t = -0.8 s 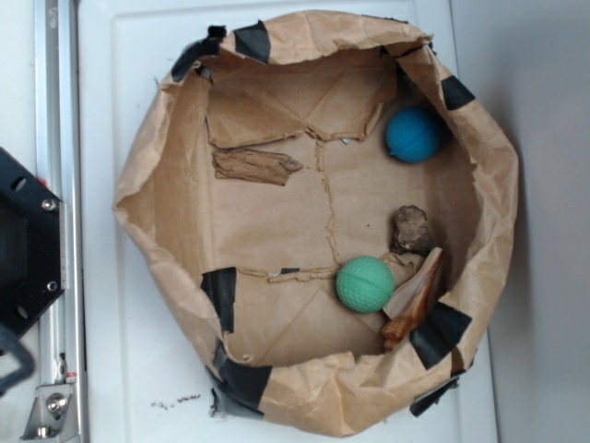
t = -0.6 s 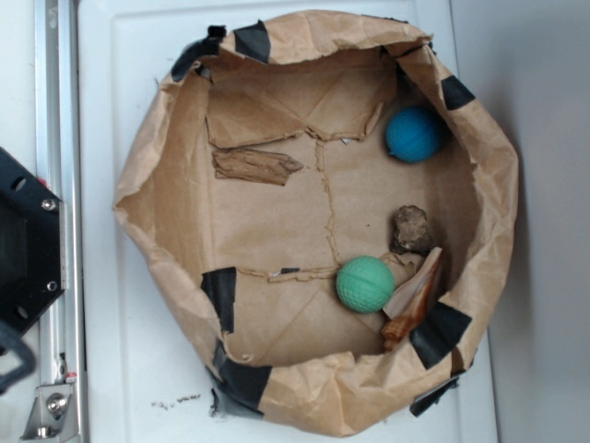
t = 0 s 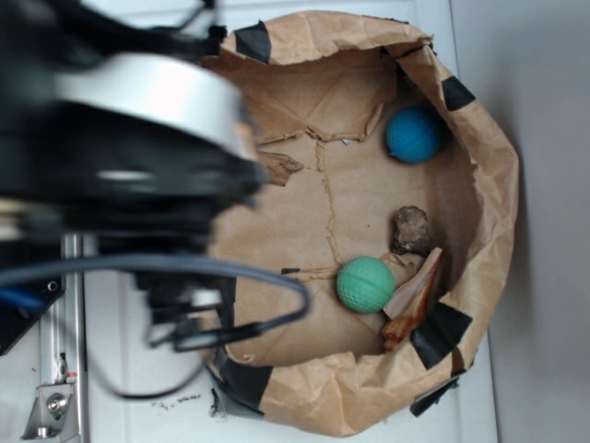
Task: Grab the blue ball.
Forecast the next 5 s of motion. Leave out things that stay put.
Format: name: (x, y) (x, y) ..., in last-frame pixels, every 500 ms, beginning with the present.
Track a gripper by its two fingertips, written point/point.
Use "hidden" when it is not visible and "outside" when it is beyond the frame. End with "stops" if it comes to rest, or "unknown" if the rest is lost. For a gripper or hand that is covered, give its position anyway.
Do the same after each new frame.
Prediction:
flat piece of wood: (256, 166) hidden hidden (256, 166) (256, 166) (256, 164) (255, 163) (256, 163) (264, 179) (268, 187) (268, 187)
black robot gripper: (189, 309)/(189, 115) (281, 298)/(297, 135) (312, 280)/(336, 129) (330, 256)/(362, 113) (352, 231)/(384, 95) (361, 213)/(389, 83) (363, 207)/(389, 78) (375, 208)/(401, 78) (389, 208)/(410, 82) (397, 199)/(414, 90) (399, 189)/(414, 102)

